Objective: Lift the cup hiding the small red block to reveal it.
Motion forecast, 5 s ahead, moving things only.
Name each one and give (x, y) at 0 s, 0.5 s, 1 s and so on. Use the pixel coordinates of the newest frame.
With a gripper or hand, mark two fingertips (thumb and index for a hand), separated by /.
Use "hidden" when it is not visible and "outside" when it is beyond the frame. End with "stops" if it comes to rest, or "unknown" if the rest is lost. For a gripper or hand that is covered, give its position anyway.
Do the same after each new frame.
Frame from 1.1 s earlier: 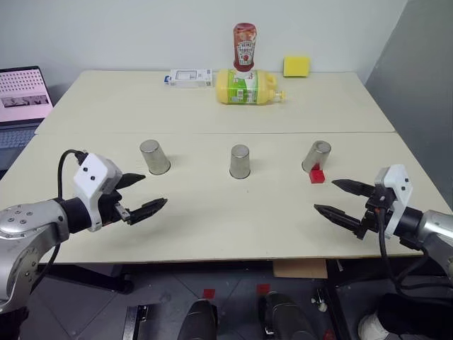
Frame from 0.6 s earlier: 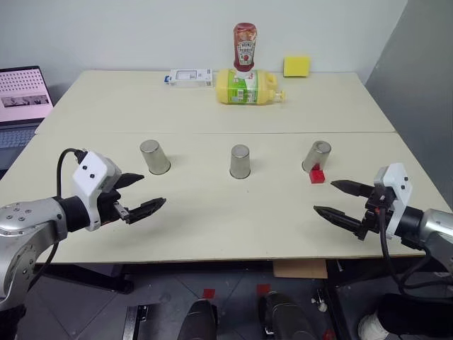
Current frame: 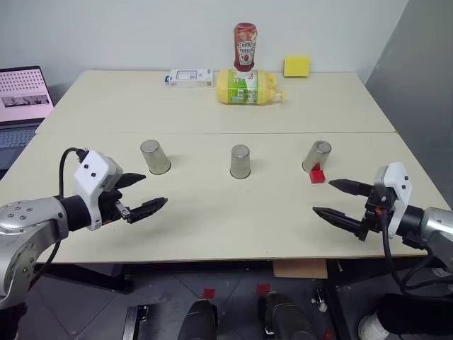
steel cup: (316, 157) (316, 157) (316, 156) (314, 145) (311, 151) (308, 157) (306, 160) stops
steel cup: (240, 161) (240, 161) (240, 161) (240, 161) (240, 161) (240, 161) (240, 161) (240, 161) (241, 161) (235, 156) (202, 149)
left gripper: (146, 176)/(168, 199) (146, 179)/(168, 201) (148, 189)/(168, 211) (149, 190)/(169, 212) (158, 179)/(178, 200) (167, 168)/(188, 189) (190, 156)/(210, 175) (227, 144)/(243, 162) (244, 146)/(257, 162) (240, 147)/(249, 156) (207, 140)/(216, 147)
right gripper: (328, 182)/(312, 208) (328, 183)/(313, 209) (323, 182)/(310, 209) (322, 183)/(309, 210) (314, 181)/(301, 209) (306, 179)/(294, 207) (298, 178)/(285, 206) (296, 181)/(280, 206) stops
human hand: outside outside outside (321, 150)/(298, 148) (354, 145)/(337, 141) (387, 139)/(377, 134) (447, 149)/(440, 142) outside outside outside outside

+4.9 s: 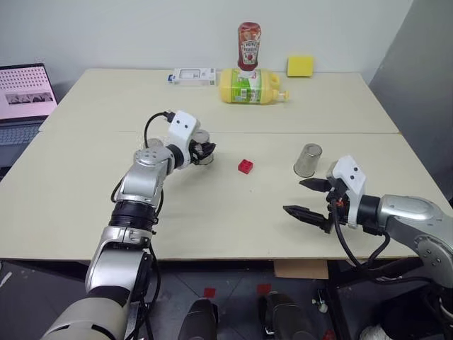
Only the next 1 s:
steel cup: (202, 147) (200, 157) (197, 157)
left gripper: (207, 138)/(216, 145) (206, 149)/(214, 157) (177, 108)/(204, 123)
right gripper: (299, 182)/(283, 207) (296, 183)/(280, 208) (295, 173)/(277, 196)

